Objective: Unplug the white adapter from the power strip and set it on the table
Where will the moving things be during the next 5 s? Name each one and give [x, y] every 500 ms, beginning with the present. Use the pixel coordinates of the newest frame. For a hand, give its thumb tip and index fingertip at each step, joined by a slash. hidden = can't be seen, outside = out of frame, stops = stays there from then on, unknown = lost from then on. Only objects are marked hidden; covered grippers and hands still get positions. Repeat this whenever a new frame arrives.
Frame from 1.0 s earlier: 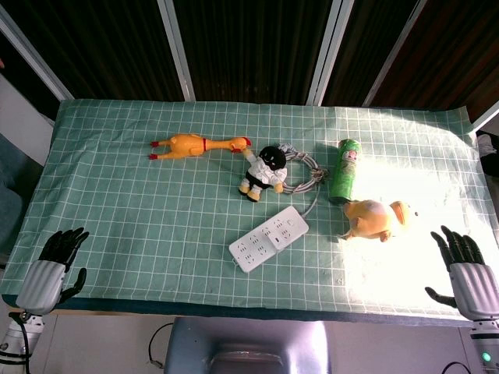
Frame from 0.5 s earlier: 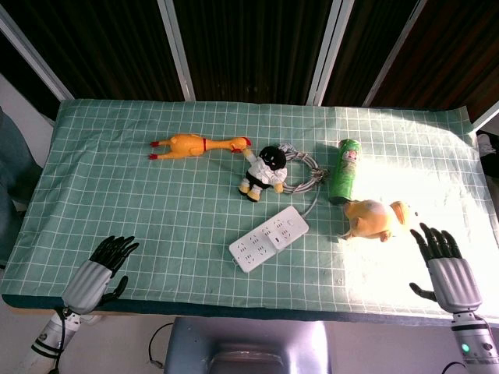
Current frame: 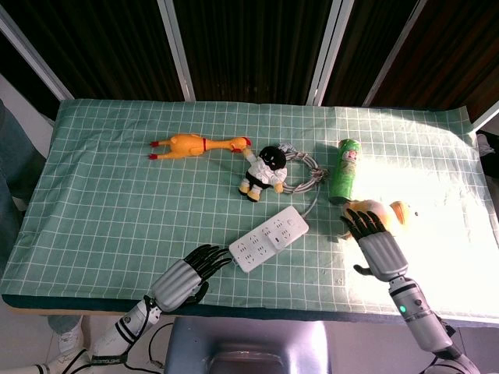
left robot hand: [207, 283]/[232, 259] [234, 277]/[257, 254] [237, 273]/[258, 252] [239, 276]/[260, 256] [240, 280]/[262, 260] [240, 282]/[263, 263] [240, 282]/[262, 262] [239, 282]/[262, 261] [239, 282]/[262, 261] [239, 282]/[262, 261] [232, 271]/[255, 251]
right robot hand: [355, 266]/[341, 217] [318, 263]/[295, 220] [307, 265]/[283, 221] [294, 266]/[269, 225] [288, 260]/[264, 222] [284, 256]/[260, 224] [281, 252]/[263, 229] [280, 251]/[264, 232] [279, 251]/[263, 232] [279, 250]/[262, 231] [317, 259]/[301, 239]

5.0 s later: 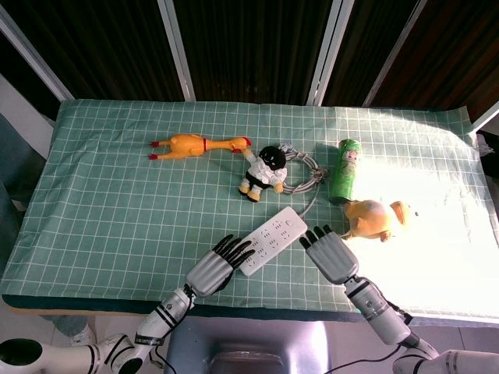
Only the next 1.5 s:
left robot hand: [232, 271]/[255, 251] [223, 266]/[244, 242] [204, 266]/[225, 242] [103, 267]/[111, 234]
right robot hand: [317, 259]/[301, 239] [327, 270]/[317, 257] [333, 277]/[312, 244] [414, 283]/[414, 228]

